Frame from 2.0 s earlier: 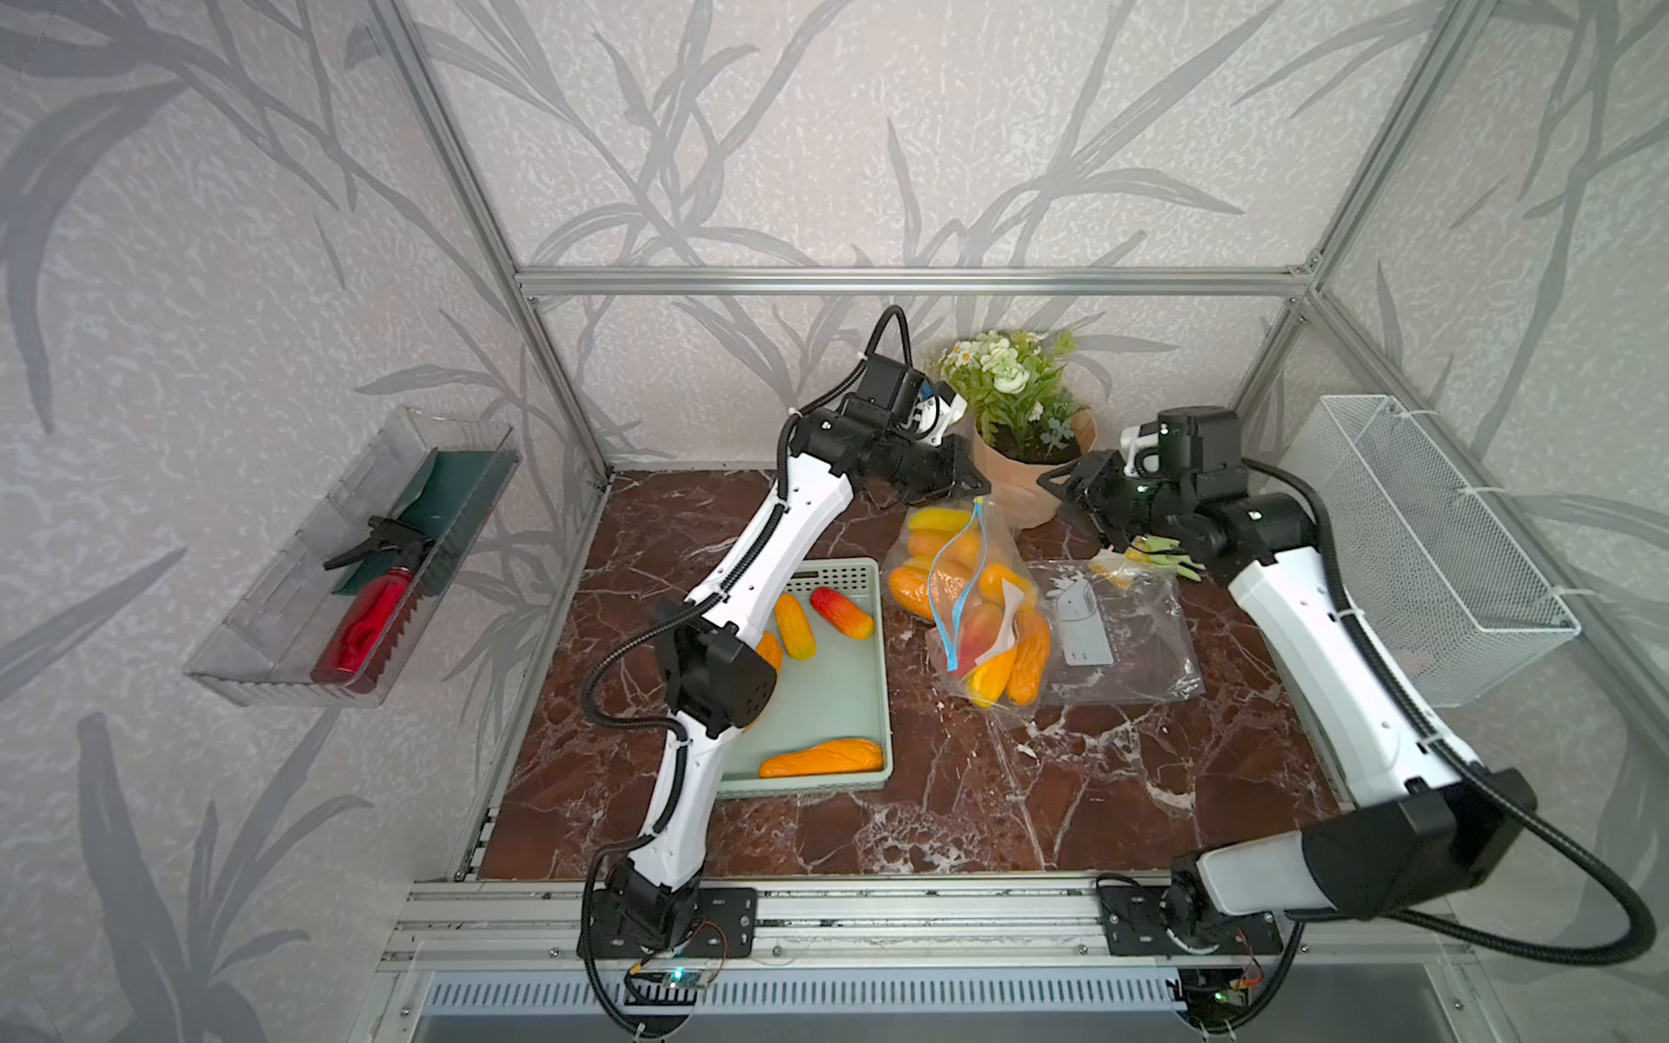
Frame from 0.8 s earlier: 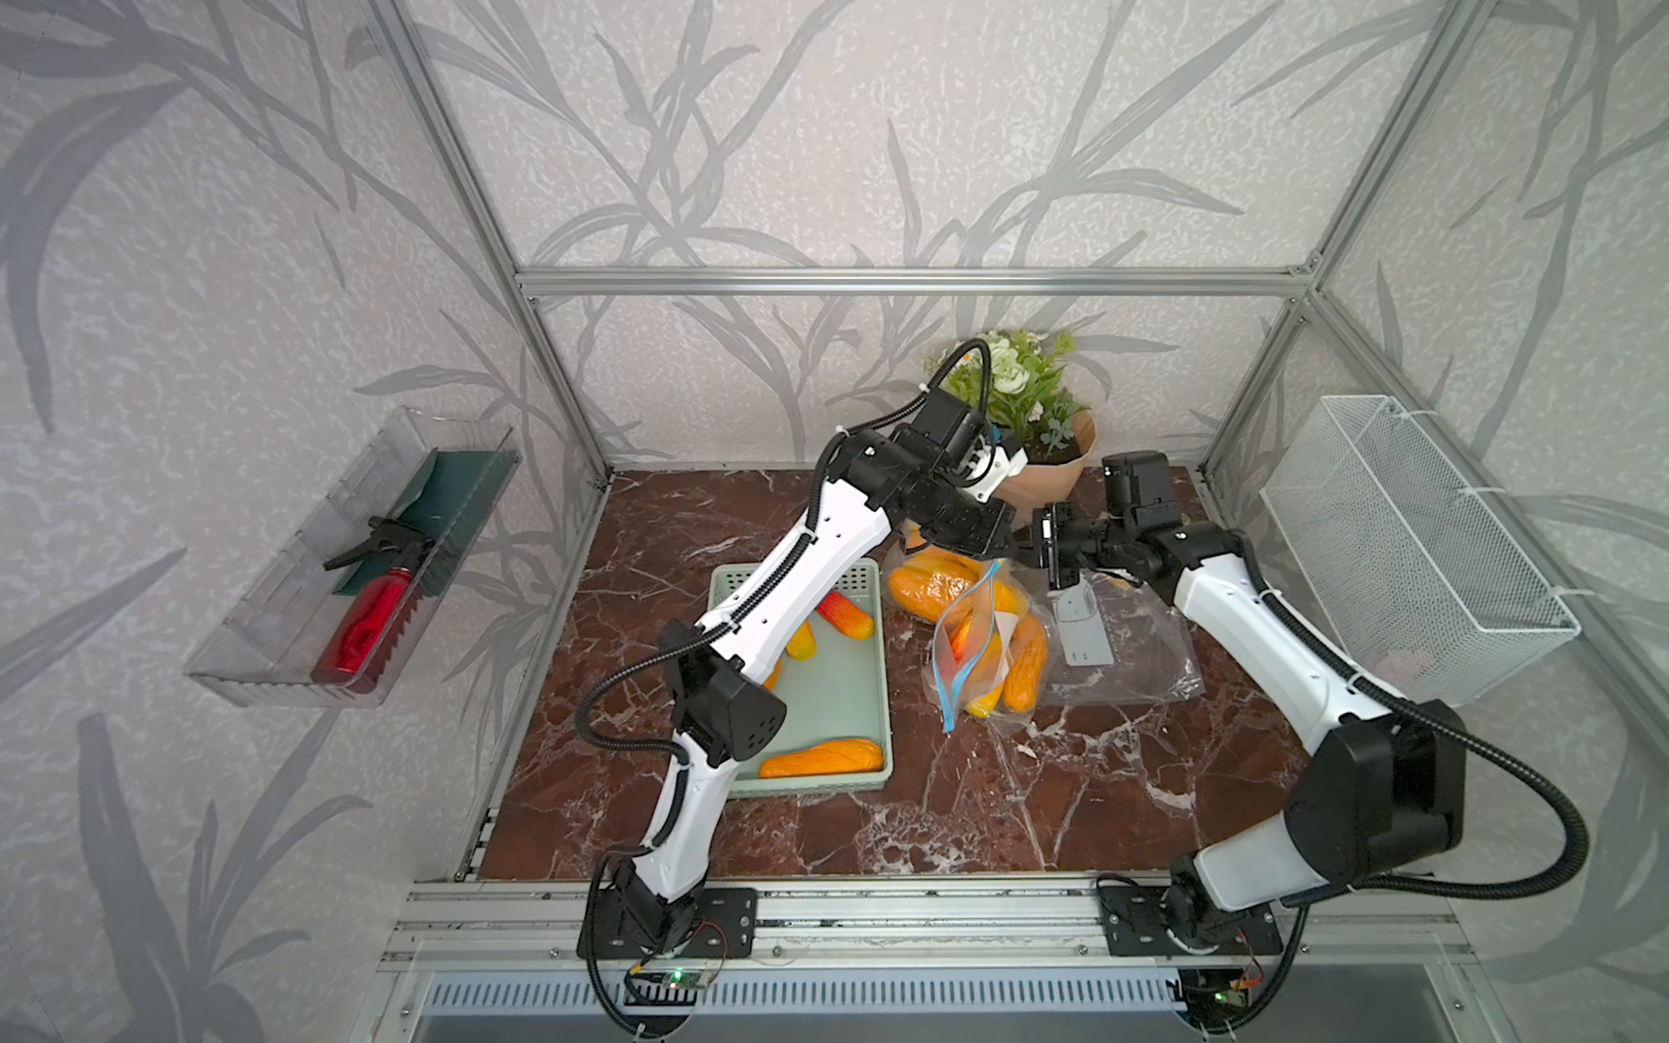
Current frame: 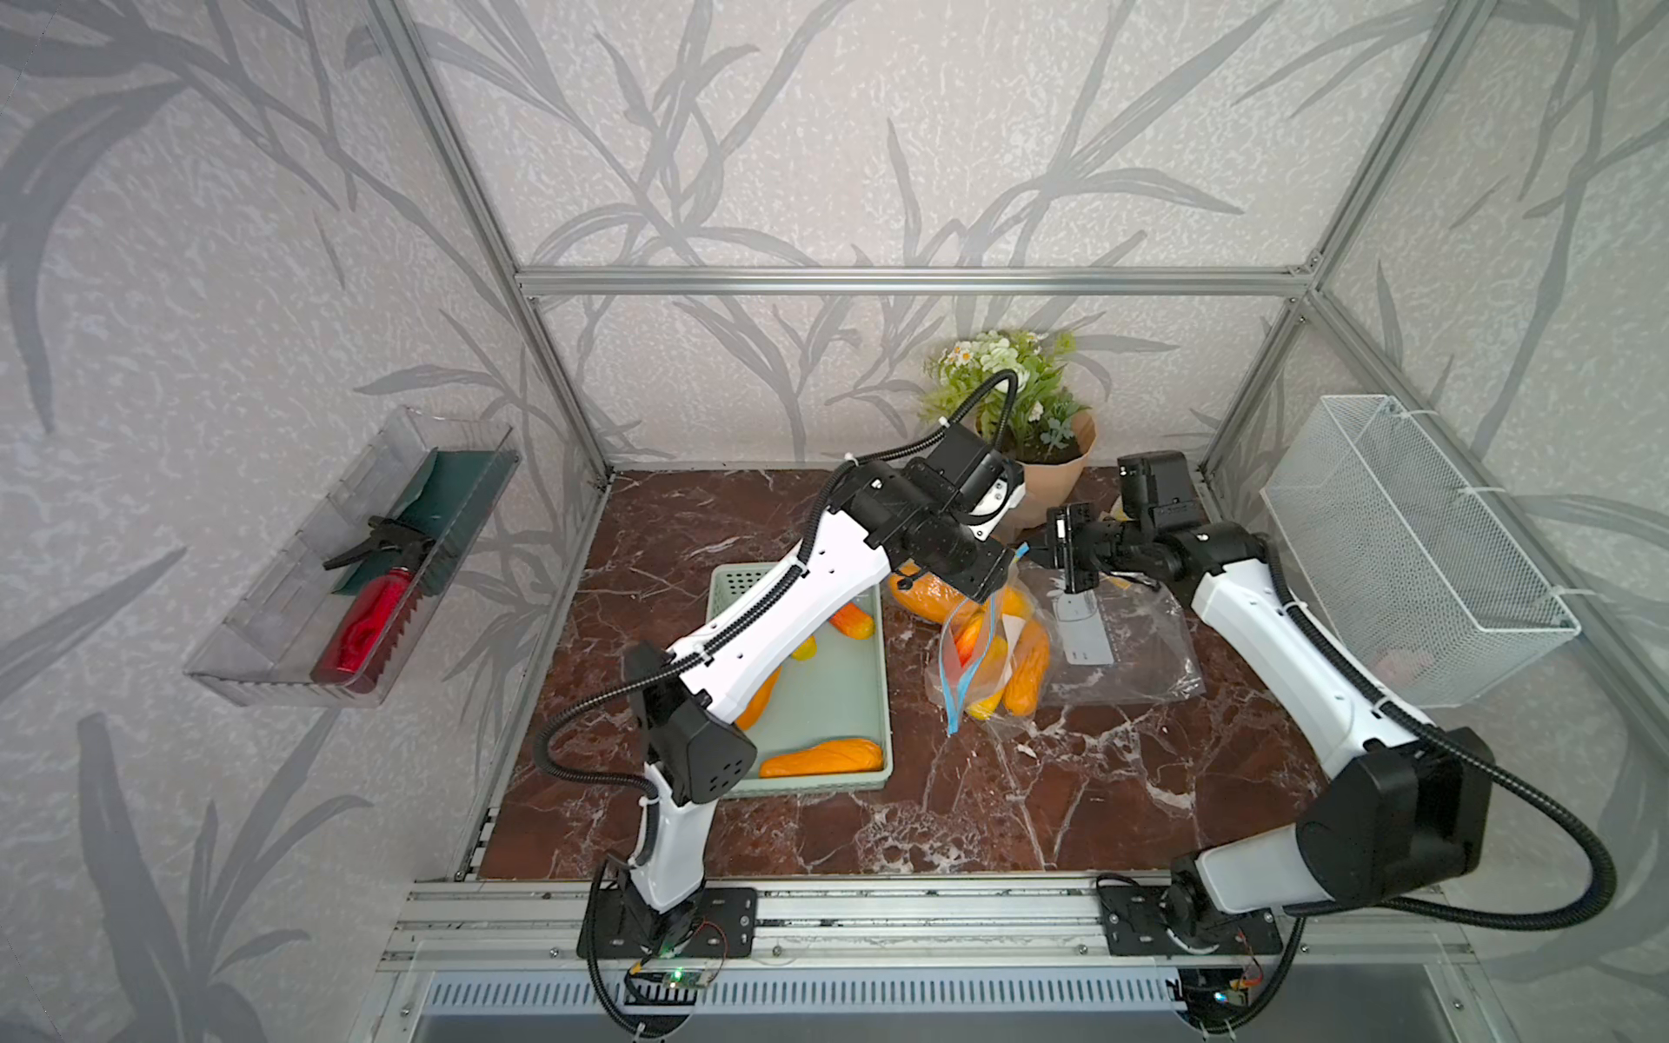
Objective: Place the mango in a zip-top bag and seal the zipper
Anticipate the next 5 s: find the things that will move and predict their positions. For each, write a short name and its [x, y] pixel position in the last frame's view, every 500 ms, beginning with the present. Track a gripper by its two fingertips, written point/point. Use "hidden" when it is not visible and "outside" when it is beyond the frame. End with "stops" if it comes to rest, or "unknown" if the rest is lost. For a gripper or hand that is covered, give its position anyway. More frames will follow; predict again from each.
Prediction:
right gripper: [1020, 542]/[1022, 553] [1022, 542]/[1025, 553] [1056, 519]/[1051, 571] [1051, 522]/[1046, 573] [1046, 527]/[1040, 571] [1043, 535]/[1040, 563] [1043, 535]/[1040, 563] [1041, 540]/[1040, 556] stops

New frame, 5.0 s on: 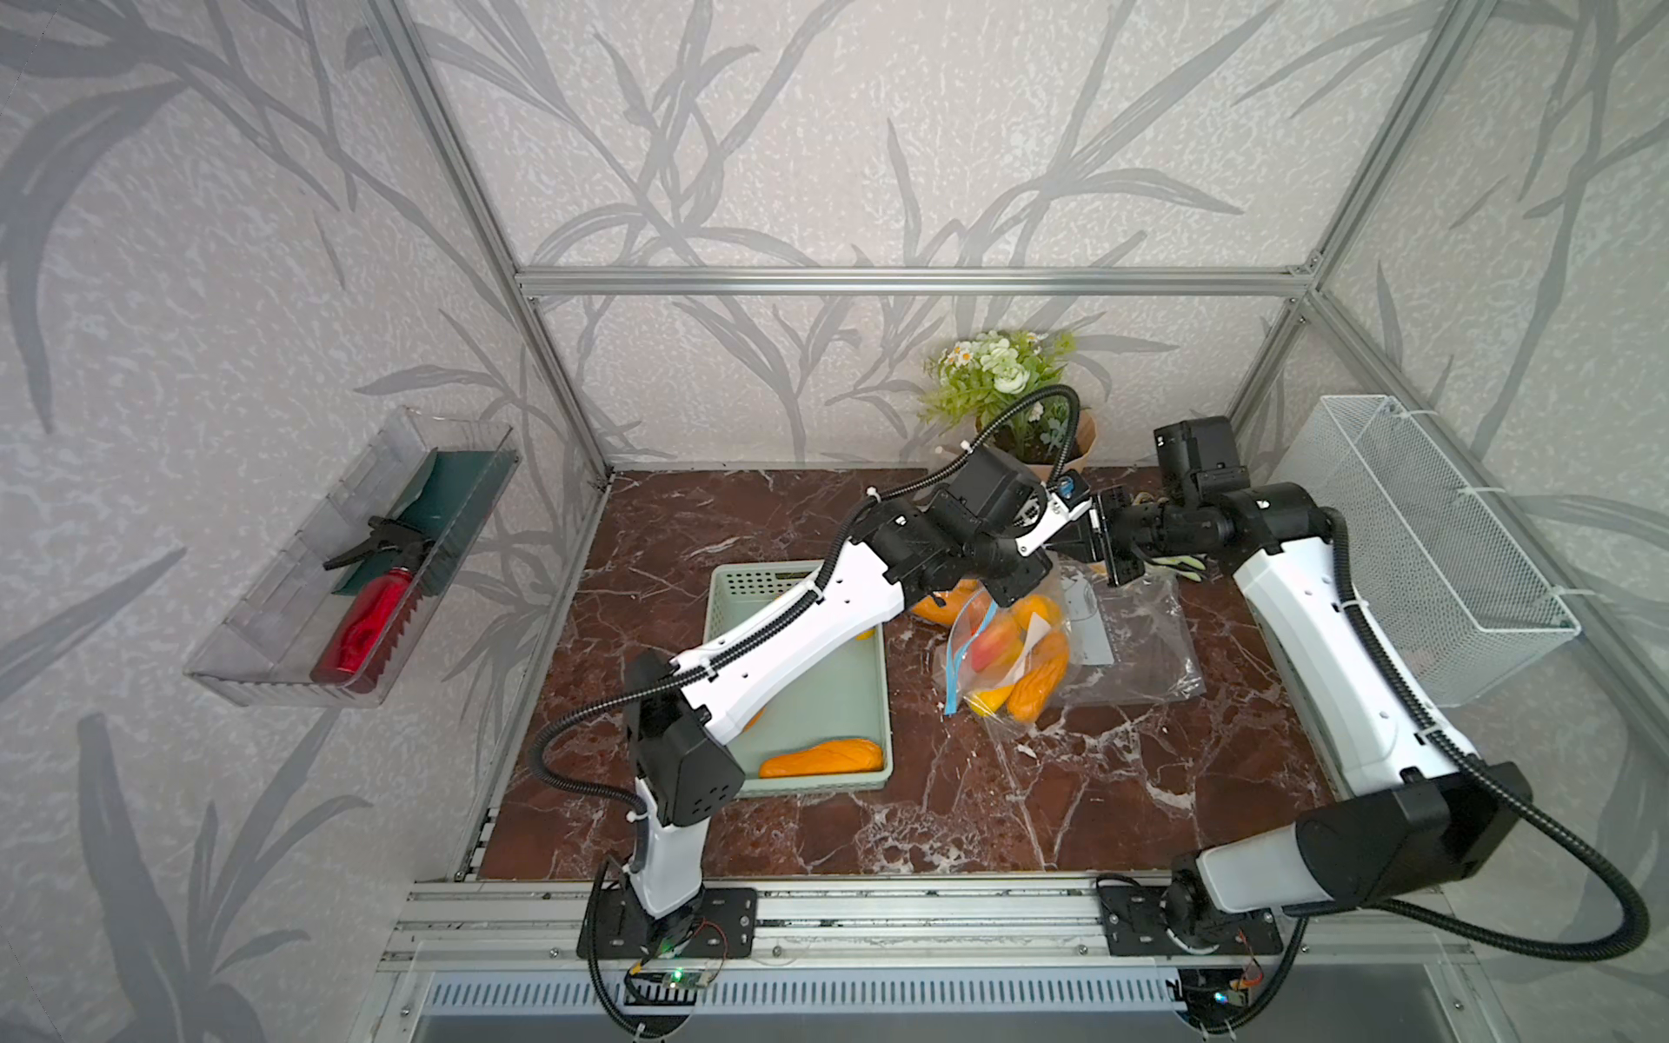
zip-top bag of red and yellow mangoes: [1009, 641] [1009, 641] [1012, 639] [1035, 618] [1040, 618] [1048, 603] [1046, 587] [1043, 592] [1067, 587] [1033, 626] [1033, 628]
left gripper: [1007, 602]/[1017, 595] [1007, 604]/[1017, 596] [999, 615]/[1009, 608] [978, 623]/[988, 615] [973, 639]/[983, 631] [980, 630]/[989, 622] [978, 639]/[986, 631] [955, 668]/[978, 644] [962, 665]/[986, 641] [905, 597]/[921, 579] [902, 584]/[918, 566]
right gripper: [1048, 537]/[1048, 548] [1052, 533]/[1052, 544] [1053, 529]/[1053, 540] [1077, 493]/[1080, 501] [1095, 493]/[1098, 501] [1101, 465]/[1103, 473] [1106, 456]/[1108, 464] [1106, 467]/[1108, 475] [1134, 462]/[1137, 469] [1072, 446]/[1093, 485] [1101, 678]/[1119, 714]

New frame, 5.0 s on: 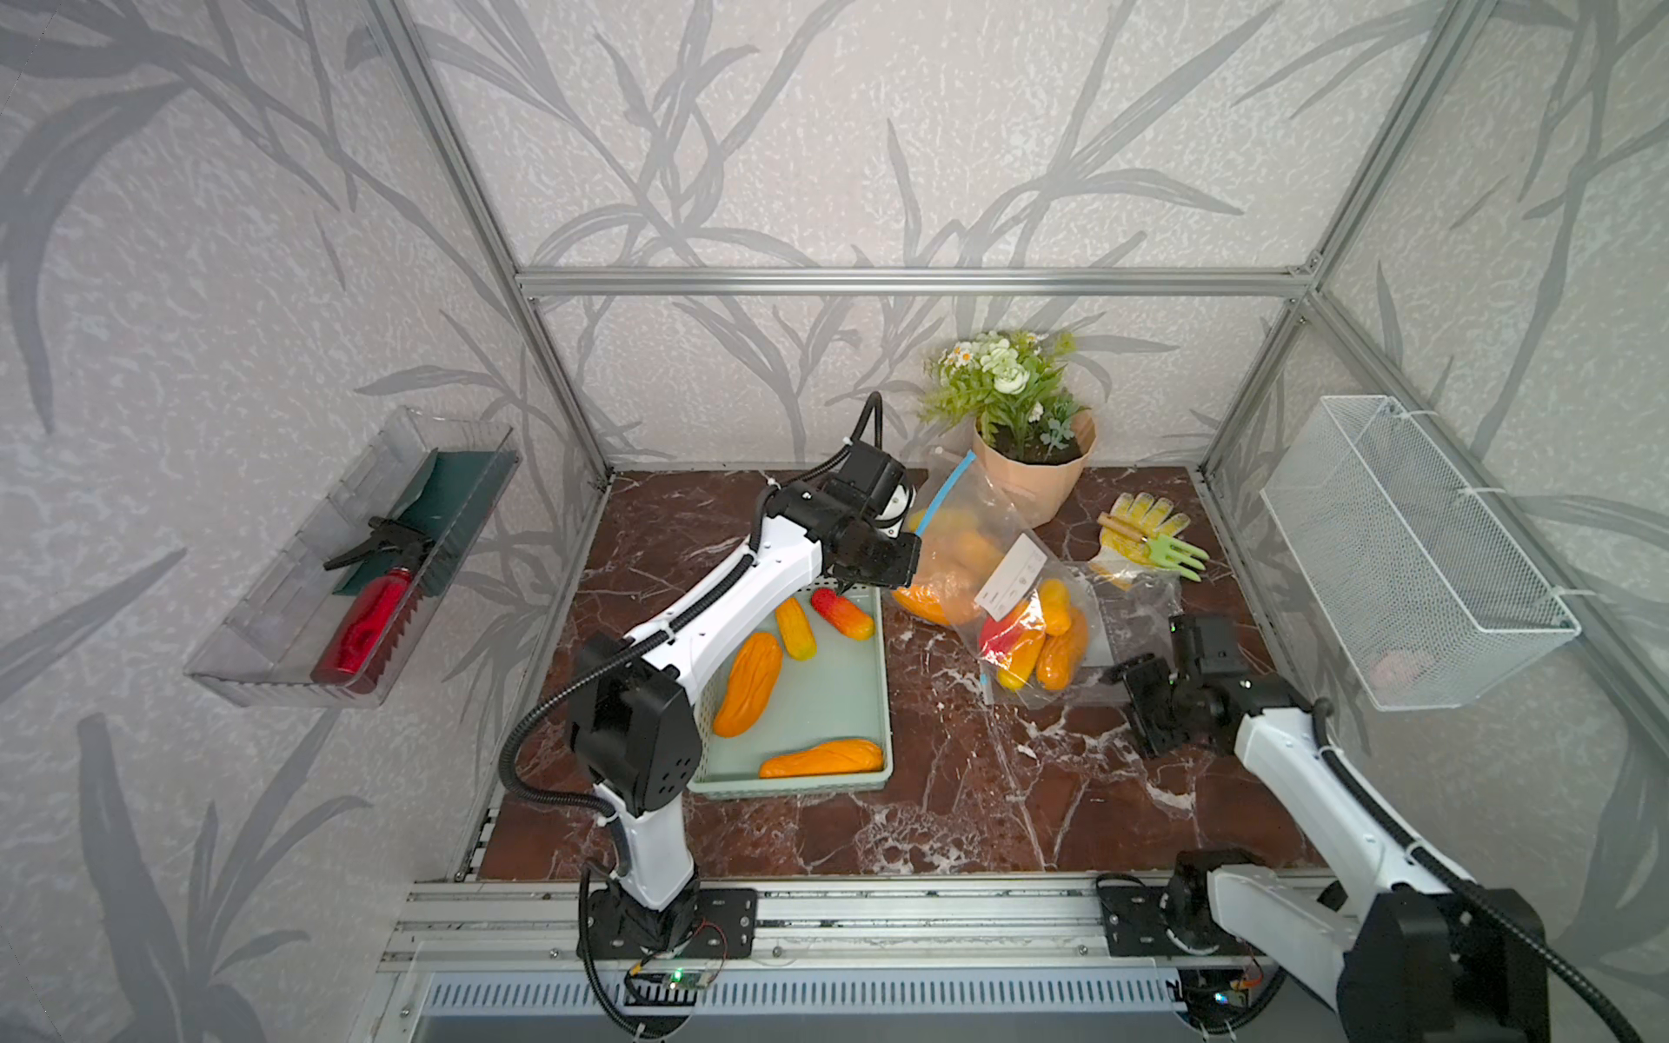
clear zip-top bag with white label: [1111, 636] [1106, 634] [1124, 615] [1088, 601] [1053, 588] [1017, 574] [1017, 574] [1017, 574] [1019, 572] [1021, 570] [1043, 579]
left gripper: [902, 584]/[918, 566] [900, 584]/[915, 566] [894, 589]/[910, 571] [902, 578]/[918, 561] [910, 567]/[926, 550] [918, 555]/[934, 540] [922, 563]/[939, 547] [925, 564]/[943, 550] [931, 557]/[947, 542] [938, 550]/[950, 537] [949, 542]/[957, 532]
right gripper: [1101, 678]/[1119, 714] [1098, 654]/[1103, 686] [1153, 558]/[1158, 568] [1126, 575]/[1131, 585] [1099, 593]/[1104, 601] [1072, 610]/[1077, 618] [1070, 610]/[1075, 618] [1069, 610]/[1075, 618] [1071, 610]/[1076, 618] [1076, 600]/[1081, 608] [1090, 558]/[1098, 568]

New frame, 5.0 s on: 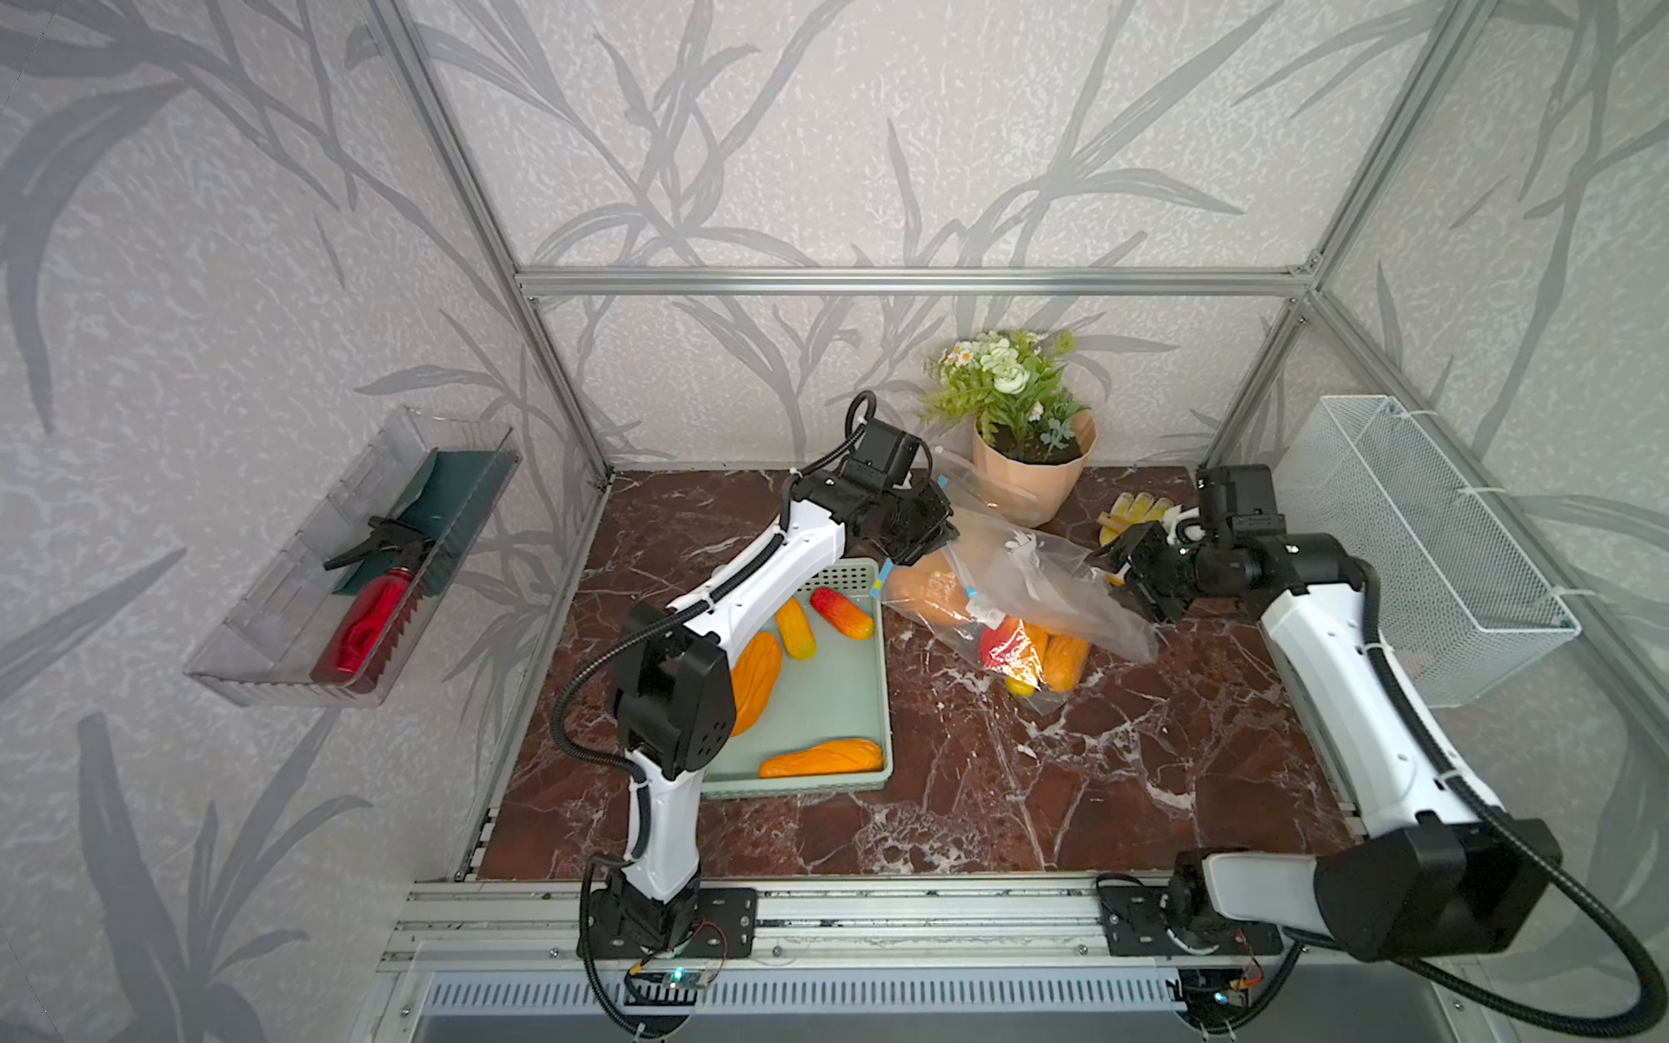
clear zip-top bag with white label: [1043, 579] [1048, 595] [1048, 602] [1048, 604] [1050, 607] [1054, 611] [1059, 615] [1055, 609] [1047, 612] [1053, 618] [1049, 629]
left gripper: [949, 542]/[957, 532] [962, 529]/[973, 519] [965, 529]/[975, 519] [967, 526]/[977, 516] [966, 530]/[977, 518] [963, 545]/[976, 528] [960, 560]/[975, 539] [958, 563]/[977, 536] [965, 567]/[986, 530] [968, 585]/[988, 565] [952, 604]/[971, 590]
right gripper: [1090, 558]/[1098, 568] [986, 550]/[991, 561] [965, 535]/[970, 545] [971, 533]/[977, 543] [979, 534]/[984, 544] [987, 538]/[992, 547] [996, 542]/[1001, 550] [1005, 542]/[1010, 550] [1002, 540]/[1008, 548] [1018, 552]/[1023, 560] [1011, 566]/[1016, 573]

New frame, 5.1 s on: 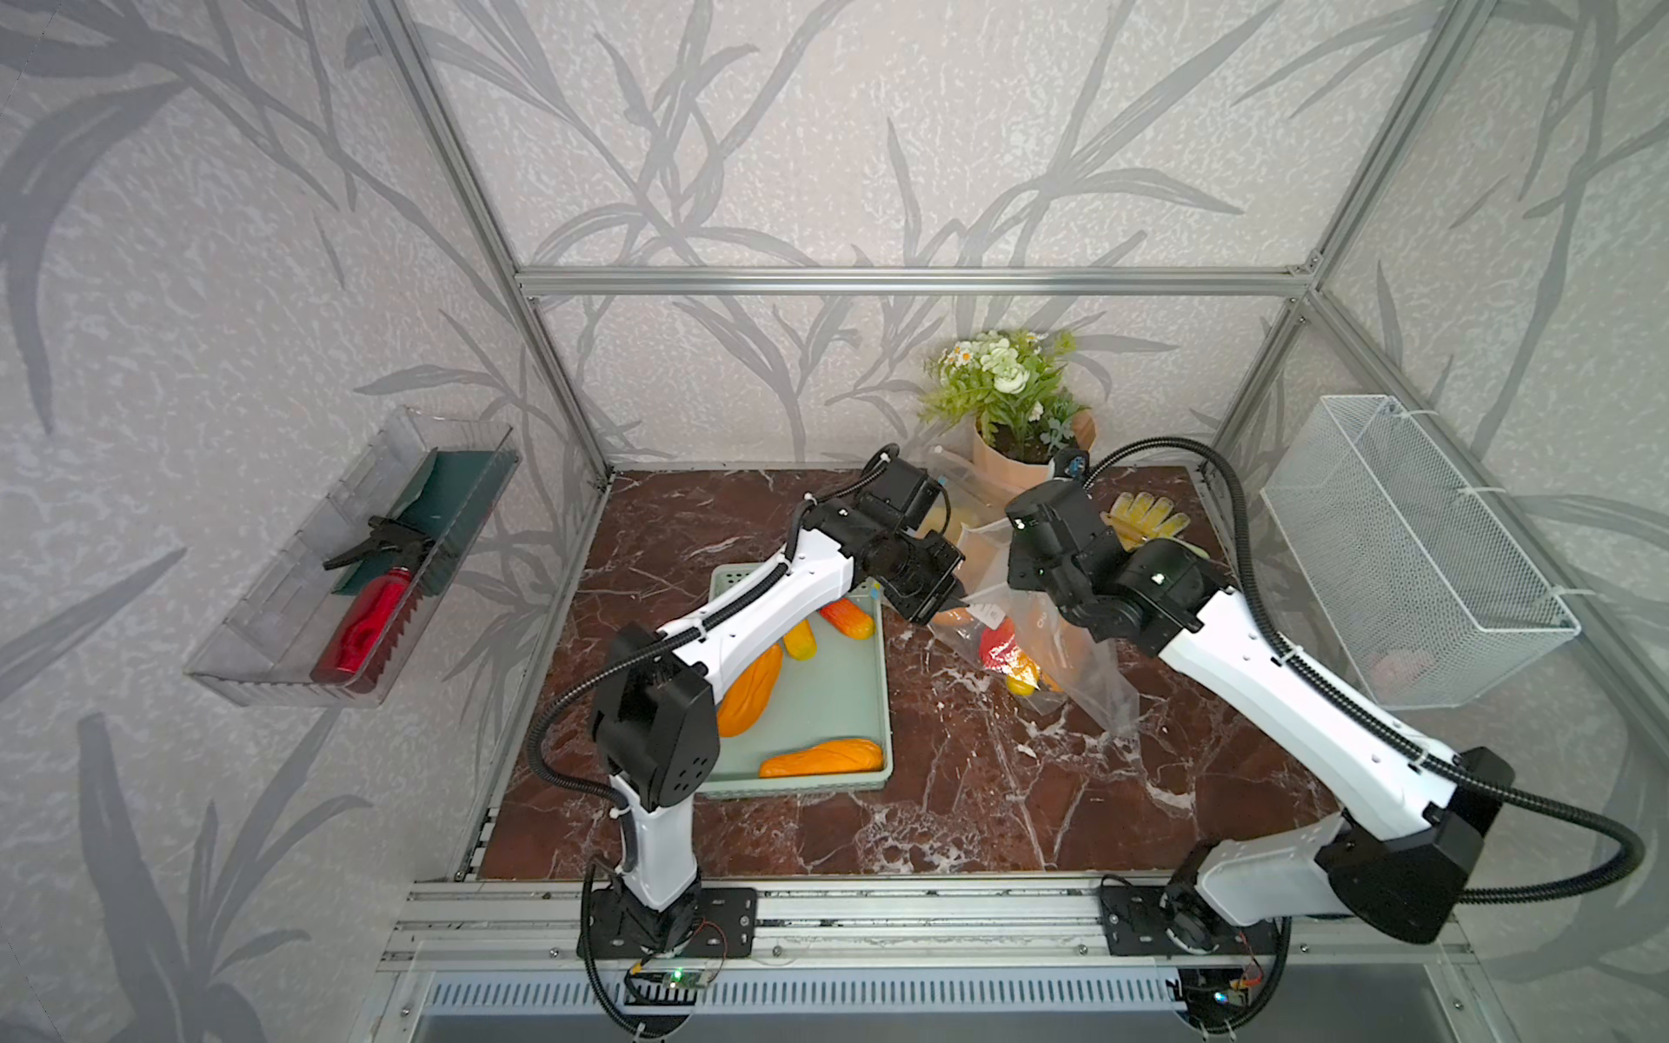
small yellow mango: [795, 628] [795, 628] [795, 628] [813, 613] [865, 568] [918, 523] [953, 544] [979, 572] [998, 583] [1059, 652] [1059, 652]
left gripper: [949, 608]/[968, 595] [897, 620]/[923, 582] [804, 612]/[835, 577] [791, 598]/[822, 585] [842, 559]/[869, 539] [892, 521]/[916, 494] [932, 546]/[958, 519] [962, 576]/[990, 551] [925, 577]/[952, 558] [768, 626]/[810, 618] [748, 637]/[792, 635]
right gripper: [1009, 568]/[1014, 576] [1002, 586]/[1008, 594] [997, 590]/[1002, 598] [993, 593]/[998, 600] [989, 595]/[995, 602] [986, 597]/[992, 605] [991, 591]/[996, 598] [997, 583]/[1002, 591] [999, 576]/[1004, 584] stops

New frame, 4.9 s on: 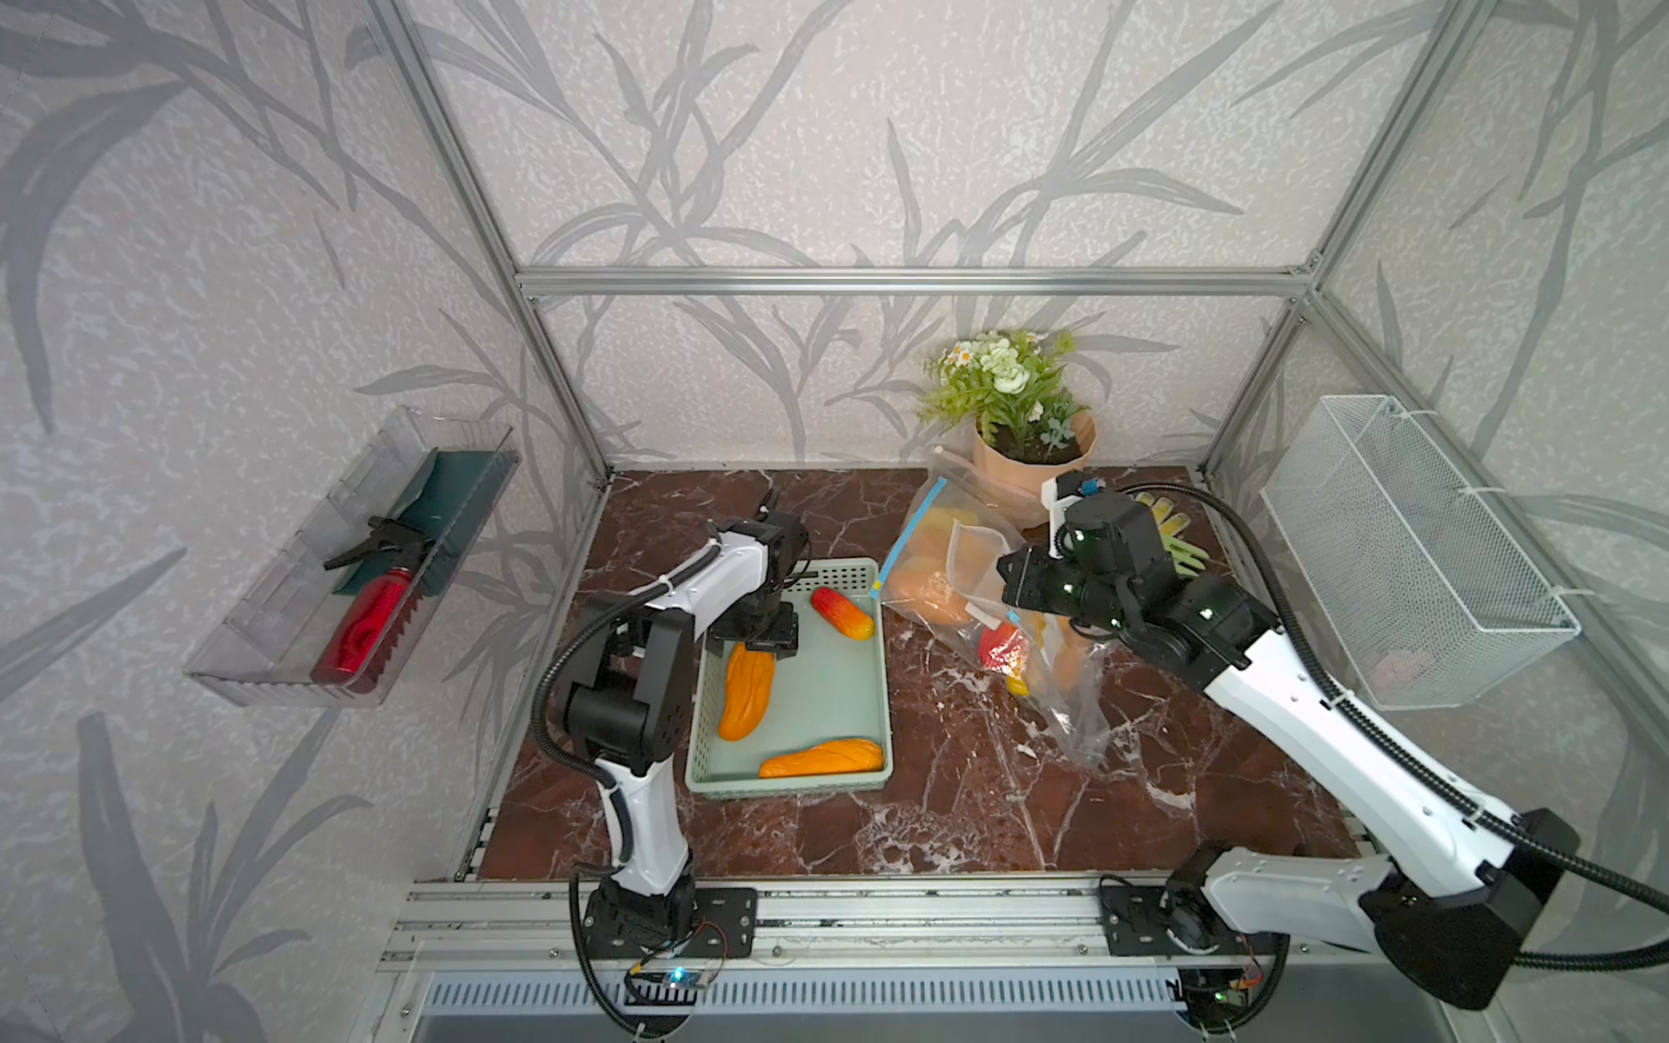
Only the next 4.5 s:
large orange mango: [748, 683] [804, 605] [931, 523] [969, 522] [980, 568] [979, 580] [997, 602] [1022, 626] stops
red-orange mango: [842, 613] [842, 613] [842, 613] [842, 613] [842, 613] [842, 613] [842, 613] [846, 602] [863, 550] [881, 498]
left gripper: [741, 649]/[785, 652] [780, 588]/[818, 566] [897, 514]/[924, 481] [931, 516]/[954, 482] [944, 554]/[973, 521] [920, 548]/[951, 518] [864, 580]/[897, 545] [808, 616]/[841, 575] [833, 565]/[862, 528] [858, 513]/[882, 481]
right gripper: [996, 563]/[1001, 571] [998, 561]/[1004, 569] [1003, 557]/[1008, 565] [1004, 550]/[1009, 557] [997, 536]/[1002, 544] stops

